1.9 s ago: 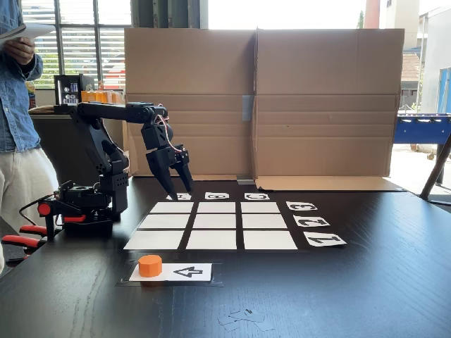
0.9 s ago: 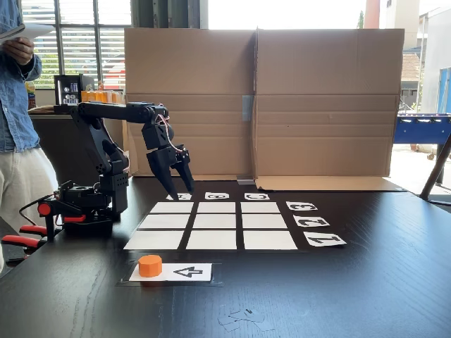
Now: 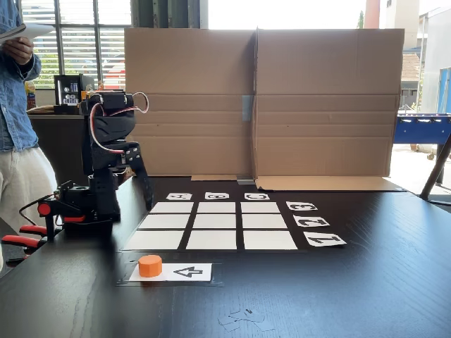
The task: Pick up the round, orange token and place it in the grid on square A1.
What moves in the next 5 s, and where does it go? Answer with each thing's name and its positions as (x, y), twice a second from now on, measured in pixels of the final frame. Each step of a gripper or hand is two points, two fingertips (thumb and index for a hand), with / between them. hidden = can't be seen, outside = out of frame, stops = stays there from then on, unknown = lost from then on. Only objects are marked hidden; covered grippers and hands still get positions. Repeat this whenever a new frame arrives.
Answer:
round orange token: (150, 266) (150, 266) (150, 266) (150, 266) (150, 266) (148, 265) (148, 265) (148, 265) (148, 265) (145, 265) (144, 250)
black robot gripper: (117, 218)/(149, 211) (109, 249)/(140, 245) (136, 256)/(168, 250) (139, 260)/(172, 253) (141, 262)/(173, 255) (132, 257)/(165, 250) (129, 258)/(162, 252) (130, 264)/(162, 257) (130, 270)/(163, 264) (131, 270)/(159, 265) (132, 255)/(158, 251)

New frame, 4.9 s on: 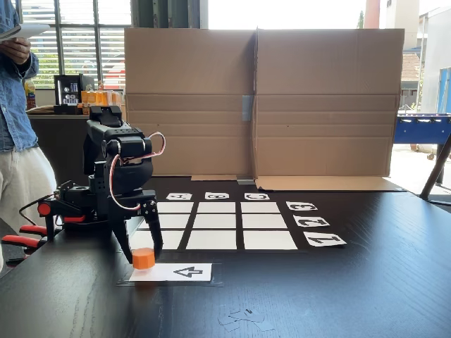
round orange token: (144, 258) (147, 215) (156, 203) (156, 222) (157, 232) stops
black robot gripper: (131, 264)/(157, 259) (135, 220)/(160, 216) (146, 208)/(167, 203) (147, 227)/(166, 221) (148, 238)/(167, 231) (148, 239)/(167, 233) (147, 231)/(171, 222) (146, 220)/(177, 209) (144, 209)/(182, 196) (111, 203)/(138, 197) (78, 197)/(95, 198)
human hand on the left: outside outside outside (13, 46)/(18, 48) (40, 46)/(45, 49) (43, 49)/(48, 52) outside outside outside outside (4, 51)/(8, 53)
human hand on the right: (16, 35)/(5, 41) (16, 34)/(5, 40) (16, 35)/(4, 41) (31, 40)/(18, 45) (60, 44)/(47, 48) (70, 50)/(57, 54) (51, 47)/(41, 51) (27, 41)/(21, 46) (3, 35)/(0, 42) (16, 41)/(8, 47) (29, 47)/(16, 52)

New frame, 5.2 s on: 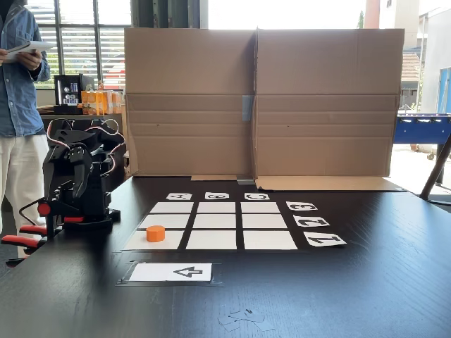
black robot gripper: (65, 195)/(78, 198) (62, 217)/(81, 217) (60, 234)/(84, 232) stops
human hand on the right: (35, 50)/(20, 54) (20, 46)/(9, 51) (8, 42)/(0, 48) outside outside outside outside outside outside outside outside

